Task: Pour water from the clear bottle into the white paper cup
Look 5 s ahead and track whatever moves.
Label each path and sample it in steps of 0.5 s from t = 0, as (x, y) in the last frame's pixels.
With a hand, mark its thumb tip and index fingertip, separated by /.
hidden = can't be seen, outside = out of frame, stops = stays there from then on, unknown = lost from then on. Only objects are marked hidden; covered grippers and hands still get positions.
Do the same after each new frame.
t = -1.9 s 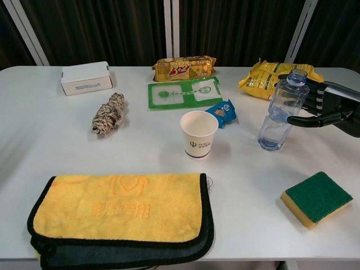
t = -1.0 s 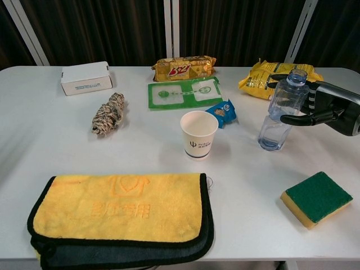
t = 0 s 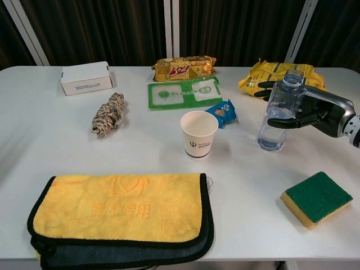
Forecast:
clear plastic bottle: (282, 110) (288, 113) (298, 102) (314, 88) (328, 73) (322, 72) (291, 83) (265, 91) (254, 86) (251, 86) (246, 88)
black and silver robot hand: (268, 122)/(258, 85) (269, 117)/(255, 96) (278, 100)/(265, 92) (293, 83)/(287, 85) (308, 67)/(303, 78) (297, 74)/(299, 75) (267, 92)/(269, 80) (244, 104)/(244, 89) (236, 103)/(229, 75) (235, 103)/(226, 75) (235, 105)/(223, 77)

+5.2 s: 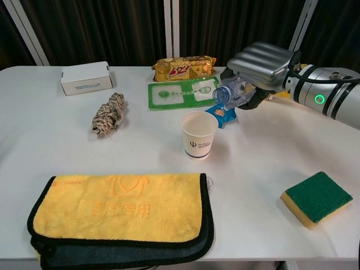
clear plastic bottle: (245, 89) (238, 92) (236, 92) (236, 91) (235, 90) (240, 87) (248, 81) (264, 91) (276, 103) (279, 108) (285, 110)
black and silver robot hand: (235, 105)/(221, 78) (233, 106)/(216, 80) (232, 106)/(214, 79) (232, 105)/(214, 78) (231, 104)/(214, 78) (229, 100)/(219, 78) (227, 92)/(228, 79) (240, 94)/(245, 85) (254, 102)/(258, 94) (257, 108)/(261, 98) (260, 121)/(254, 90)

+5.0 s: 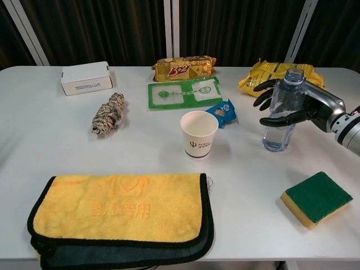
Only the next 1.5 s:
black and silver robot hand: (260, 121)/(254, 90) (270, 128)/(266, 77) (307, 134)/(295, 71) outside

